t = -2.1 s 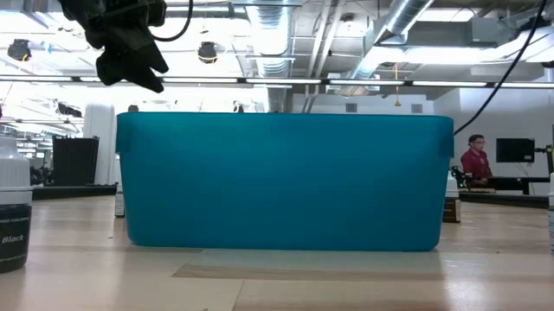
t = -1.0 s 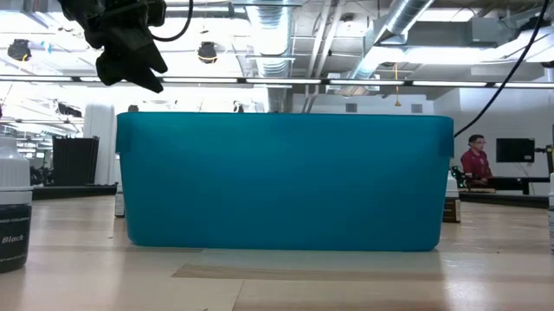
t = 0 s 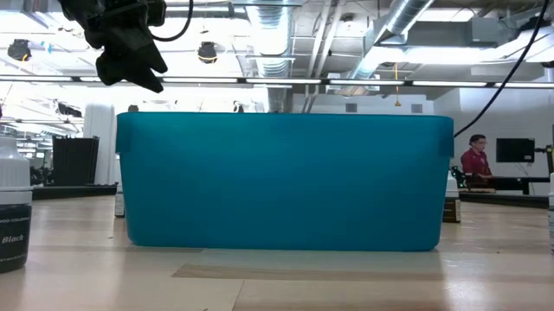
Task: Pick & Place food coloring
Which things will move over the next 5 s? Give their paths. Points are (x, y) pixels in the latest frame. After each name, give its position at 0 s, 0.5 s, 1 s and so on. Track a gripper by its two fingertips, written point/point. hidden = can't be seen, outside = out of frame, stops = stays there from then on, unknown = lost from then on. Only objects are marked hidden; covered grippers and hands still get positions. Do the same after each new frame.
red food coloring bottle: hidden hidden hidden hidden hidden hidden (537, 4) hidden hidden (351, 22) (333, 53)
robot's right gripper: outside outside outside outside outside outside outside outside outside outside/(360, 8) (337, 27)/(339, 36)

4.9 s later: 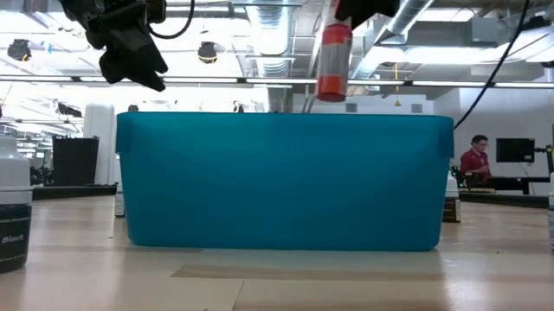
red food coloring bottle: (335, 49) (320, 75) (321, 109) (320, 105) (333, 127) (335, 149) (339, 159) stops
robot's left gripper: (165, 90)/(167, 73) (167, 88)/(168, 71) (166, 87)/(167, 68) (165, 87)/(165, 68) (165, 87)/(165, 68) (165, 87)/(164, 68) (166, 87)/(164, 68) (167, 86)/(165, 67) (167, 86)/(165, 67) (167, 86)/(165, 67) (175, 77)/(175, 56)
robot's right gripper: (340, 24)/(343, 33) (325, 52)/(328, 60) (317, 82)/(321, 87) (317, 78)/(323, 82) (330, 98)/(338, 102) (334, 116)/(339, 118) (338, 105)/(340, 106) (352, 41)/(353, 42) outside outside outside

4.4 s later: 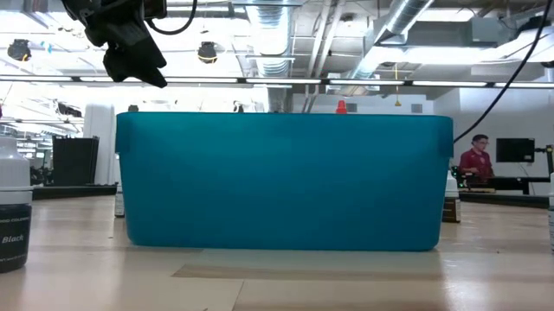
robot's left gripper: (167, 86)/(165, 67) (171, 81)/(170, 61) (181, 70)/(181, 48) (181, 71)/(182, 48) (183, 72)/(186, 50) (189, 63)/(193, 38) (198, 42)/(199, 11) outside outside outside outside

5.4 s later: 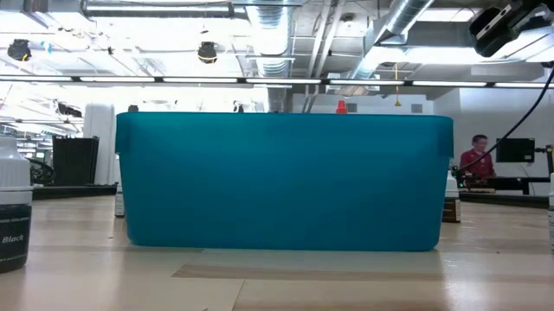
robot's right gripper: outside outside outside (476, 6)/(476, 6) outside outside outside outside outside outside outside

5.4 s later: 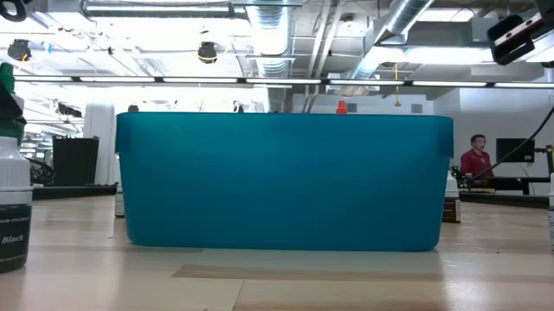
green food coloring bottle: (3, 143) (3, 143) (4, 144) (3, 143) (0, 136) (33, 83) (125, 11) (181, 19) (225, 26) (248, 60) (261, 97)
robot's left gripper: (6, 134)/(1, 129) (2, 136)/outside (5, 135)/outside (7, 135)/(3, 129) (1, 125)/outside (32, 65)/(30, 50) (147, 2)/outside (205, 5)/outside (236, 20)/(239, 8) (260, 58)/(265, 49) (272, 100)/(278, 95)
robot's right gripper: outside outside (529, 25)/(529, 25) (526, 37)/(526, 37) (526, 37)/(526, 37) (527, 37)/(527, 37) (533, 34)/(533, 34) (491, 52)/(491, 52) (473, 67)/(473, 67) (470, 74)/(470, 74) (475, 71)/(475, 71)

